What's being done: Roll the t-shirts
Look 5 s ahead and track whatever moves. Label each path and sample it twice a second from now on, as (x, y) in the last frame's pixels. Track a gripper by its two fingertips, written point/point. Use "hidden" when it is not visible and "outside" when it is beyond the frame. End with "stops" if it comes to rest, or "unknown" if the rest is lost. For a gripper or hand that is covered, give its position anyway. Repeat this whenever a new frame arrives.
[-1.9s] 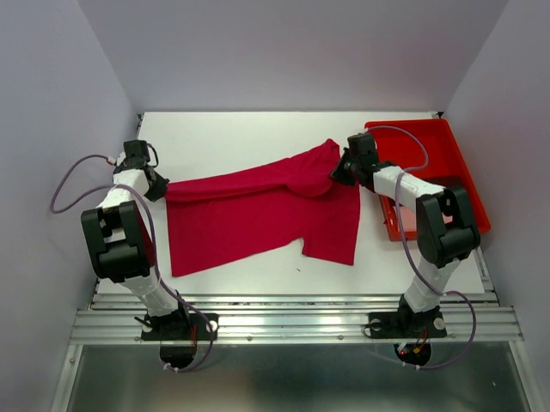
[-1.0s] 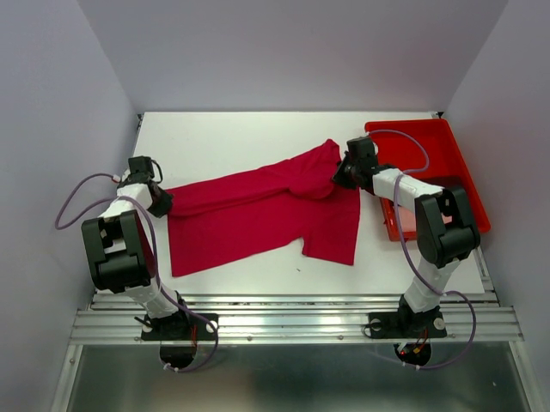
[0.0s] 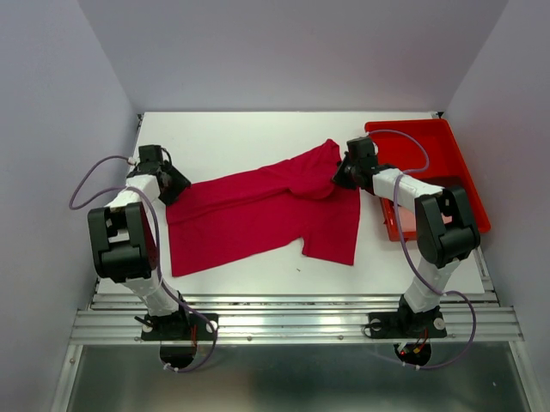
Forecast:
robot's right gripper: (333, 179)/(333, 179) (334, 183)/(334, 183) (335, 191)/(336, 192) (335, 201)/(346, 206) (333, 168)/(345, 173) (337, 193)/(345, 196) (341, 196)/(341, 196) (340, 202)/(349, 206) (342, 171)/(345, 172) (328, 153)/(331, 154) (335, 153)/(337, 153)

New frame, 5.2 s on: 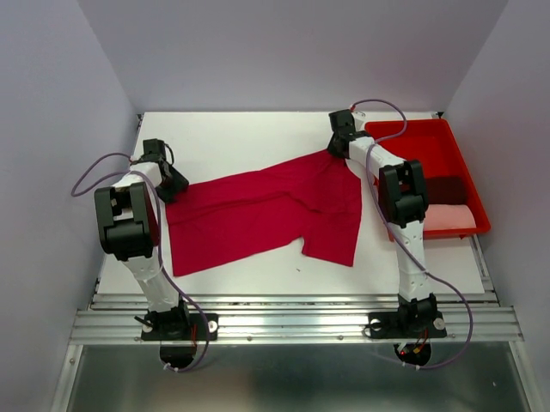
crimson t-shirt: (270, 210) (269, 198) (267, 193) (267, 192) (267, 192) (267, 192) (268, 192) (268, 191) (268, 191) (268, 189) (268, 184)
robot's left gripper: (175, 200)/(185, 191) (173, 187)/(182, 177) (165, 172)/(176, 163) (156, 203)/(170, 191) (171, 246)/(182, 234) (175, 251)/(182, 241) (177, 243)/(177, 243) (175, 237)/(175, 237) (176, 237)/(176, 237) (174, 226)/(174, 226) (173, 214)/(173, 214)
robot's right gripper: (336, 152)/(338, 153) (335, 142)/(338, 143) (327, 137)/(335, 140) (315, 135)/(332, 139) (318, 182)/(337, 185) (324, 193)/(343, 197) (332, 207)/(349, 212) (339, 238)/(353, 246) (338, 241)/(339, 241) (339, 212)/(339, 212) (341, 180)/(341, 180)

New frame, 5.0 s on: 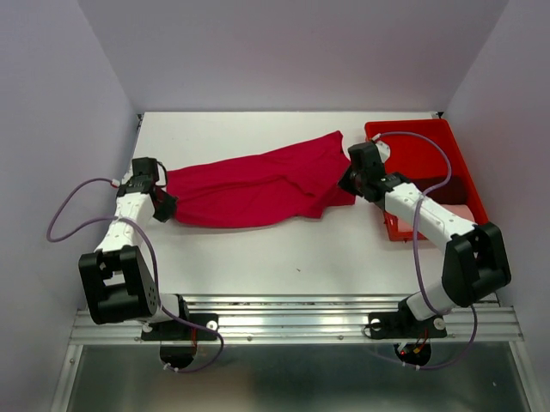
robot's left gripper: (173, 214)/(173, 214) (174, 213)/(174, 213) (174, 212)/(174, 212) (172, 212)/(172, 212) (171, 209)/(171, 209) (164, 213)/(175, 198) (176, 191)/(192, 176) (180, 194)/(197, 180) (180, 195)/(197, 182) (184, 202)/(200, 189) (187, 202)/(203, 191)
robot's right gripper: (341, 181)/(341, 181) (338, 162)/(338, 162) (337, 154)/(337, 154) (334, 153)/(334, 153) (331, 148)/(331, 148) (324, 148)/(336, 153) (314, 170)/(326, 176) (300, 175)/(312, 181) (292, 162)/(303, 168) (288, 140)/(299, 146) (304, 157)/(319, 166)

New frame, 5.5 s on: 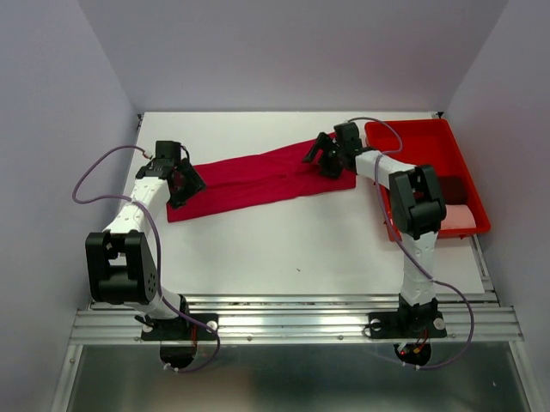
crimson t-shirt: (269, 177) (266, 173) (266, 173) (266, 173) (262, 173) (256, 173) (261, 173) (269, 173) (272, 173) (273, 175) (268, 176)
robot's left gripper: (187, 202)/(203, 190) (185, 201)/(202, 189) (185, 201)/(201, 189) (185, 201)/(201, 189) (185, 201)/(201, 189) (186, 201)/(202, 189) (190, 194)/(206, 183) (192, 211)/(207, 201) (190, 203)/(205, 192) (192, 178)/(207, 169) (192, 204)/(207, 196)
robot's right gripper: (301, 162)/(317, 173) (293, 146)/(307, 157) (290, 133)/(304, 143) (294, 148)/(310, 159) (278, 149)/(294, 158) (269, 139)/(285, 147) (296, 152)/(309, 158) (323, 163)/(331, 166) (328, 168)/(337, 171) (331, 164)/(340, 167) (323, 157)/(332, 159)

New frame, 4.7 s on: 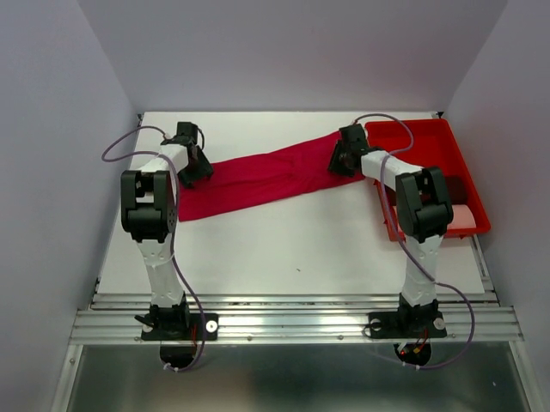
crimson t-shirt: (274, 175) (266, 177) (261, 178) (262, 179) (267, 183) (276, 186) (290, 189) (298, 190) (297, 188) (292, 186) (287, 185)
robot's left gripper: (194, 187)/(208, 179) (195, 225)/(211, 217) (203, 209)/(221, 201) (191, 198)/(209, 190) (188, 197)/(206, 188) (189, 198)/(207, 189) (212, 204)/(230, 197) (213, 205)/(231, 198) (215, 207)/(232, 201) (215, 208)/(232, 202) (220, 209)/(237, 202)
robot's right gripper: (331, 169)/(340, 172) (309, 141)/(319, 144) (299, 136)/(311, 139) (254, 180)/(267, 180) (251, 206)/(265, 207) (301, 206)/(315, 209) (300, 175)/(315, 179) (300, 159)/(315, 163) (294, 147)/(309, 151) (273, 144)/(285, 147) (277, 135)/(293, 140)

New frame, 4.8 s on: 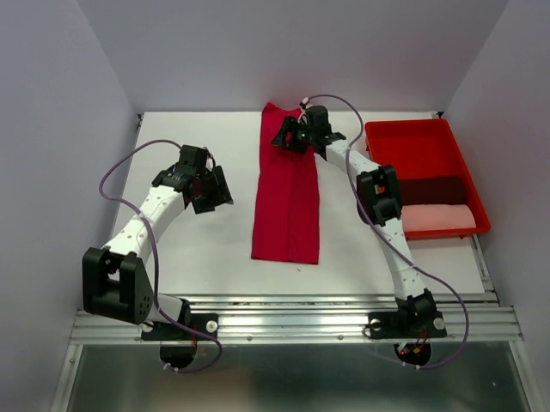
robot's left gripper: (215, 208)/(233, 202) (234, 228)/(249, 222) (242, 244)/(255, 237) (251, 250)/(260, 245) (256, 251)/(256, 251) (256, 259)/(256, 259) (256, 256)/(256, 256) (259, 240)/(259, 240) (255, 231)/(255, 231) (253, 234)/(253, 234) (250, 233)/(255, 229)
robot's right gripper: (270, 144)/(284, 147) (302, 156)/(320, 161) (318, 246)/(330, 251) (312, 253)/(321, 258) (315, 260)/(315, 260) (316, 262)/(316, 262) (322, 258)/(322, 258) (316, 239)/(316, 239) (316, 231)/(316, 231) (315, 231)/(315, 231) (308, 221)/(313, 222)

